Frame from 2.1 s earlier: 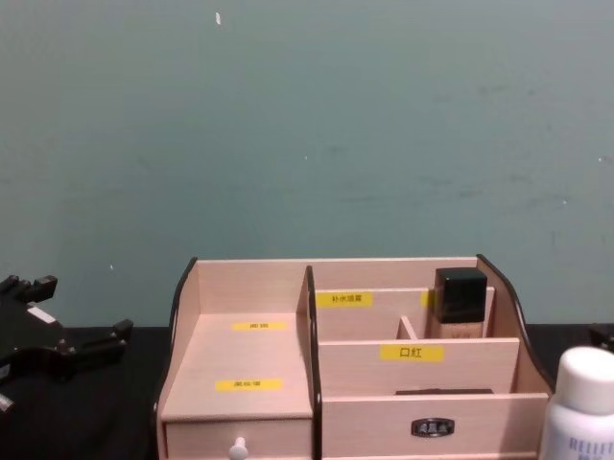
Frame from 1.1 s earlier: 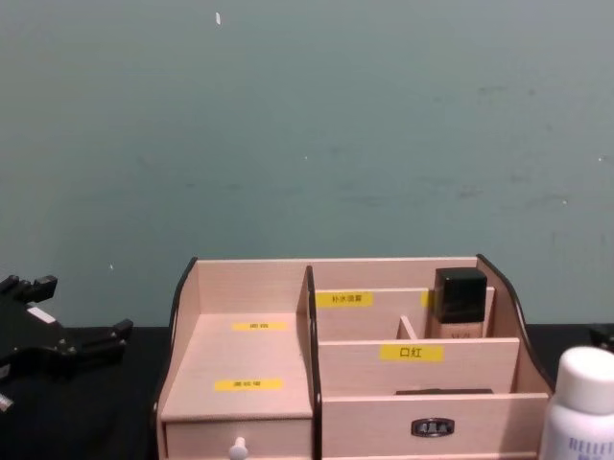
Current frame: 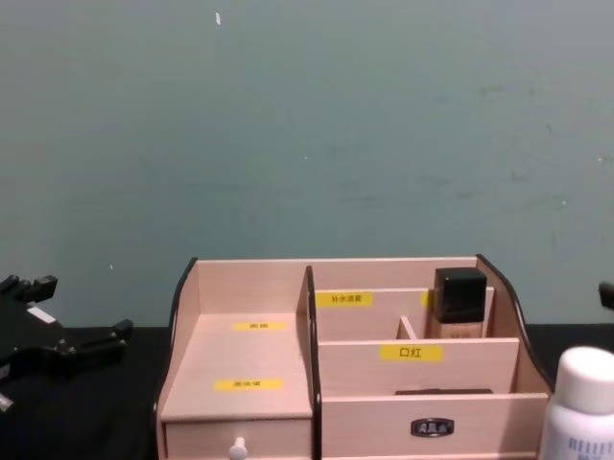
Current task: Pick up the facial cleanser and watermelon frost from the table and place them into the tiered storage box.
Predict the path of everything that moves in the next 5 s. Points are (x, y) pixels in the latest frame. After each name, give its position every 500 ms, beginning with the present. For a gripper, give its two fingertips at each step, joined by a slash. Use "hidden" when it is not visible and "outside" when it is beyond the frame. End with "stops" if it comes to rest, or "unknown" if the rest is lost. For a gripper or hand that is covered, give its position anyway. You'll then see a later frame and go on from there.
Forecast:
white spray bottle: (578, 458) (578, 458) (578, 458) (578, 458) (578, 458) (578, 458) (578, 458) (578, 458) (579, 457) (581, 455) (546, 415)
right gripper: (602, 293)/(612, 259) (610, 250)/(612, 224) outside outside (577, 425)/(612, 378) (570, 437)/(609, 389) (559, 454)/(601, 404) (551, 452)/(589, 410) (551, 449)/(581, 415) (555, 445)/(578, 417) (522, 398)/(542, 372)

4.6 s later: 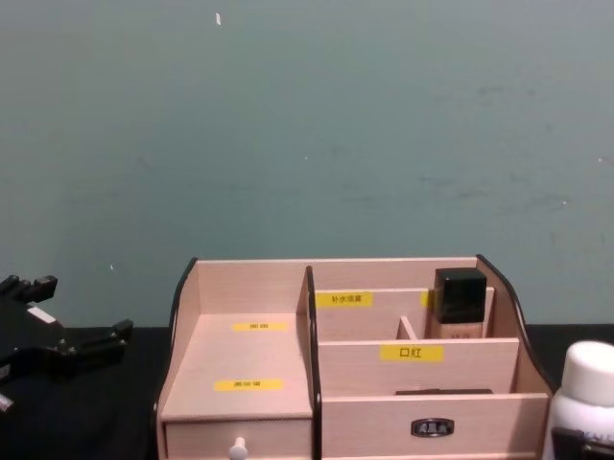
white spray bottle: (581, 454) (538, 405) (491, 341) (440, 255) (407, 228) (385, 233) (374, 241) (373, 268) (371, 295) (366, 305) (363, 311)
right gripper: (556, 444)/(578, 418) (513, 386)/(533, 360) (467, 318)/(486, 295) (416, 235)/(436, 217) (383, 207)/(402, 195) (361, 213)/(379, 201) (351, 221)/(368, 209) (349, 248)/(366, 234) (346, 275)/(363, 260) (343, 279)/(371, 260) (346, 276)/(391, 252)

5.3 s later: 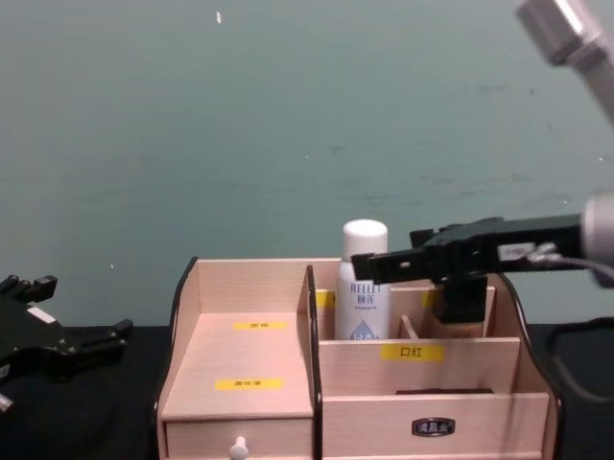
right gripper: (355, 267)/(413, 240) (399, 313)/(457, 276) (515, 422)/(585, 395) (466, 454)/(539, 441) (421, 458)/(488, 455) (401, 458)/(465, 454) (394, 458)/(449, 458) (396, 458)/(440, 458) (399, 458)/(432, 458) (401, 458)/(427, 458) (378, 458)/(404, 455)

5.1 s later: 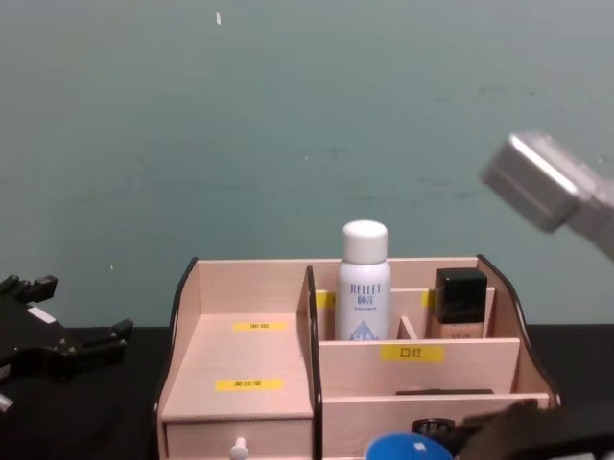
clear jar with blue lid: (407, 458) (336, 430) (269, 376) (253, 345) (258, 326) (260, 320) (258, 334) (254, 339) stops
right gripper: (372, 458)/(398, 453) (299, 428)/(331, 385) (230, 371)/(262, 335) (216, 337)/(247, 307) (225, 319)/(254, 291) (227, 315)/(255, 289) (225, 329)/(259, 300) (223, 326)/(278, 288) (245, 272)/(306, 237) (333, 149)/(404, 121) (492, 135)/(570, 115)

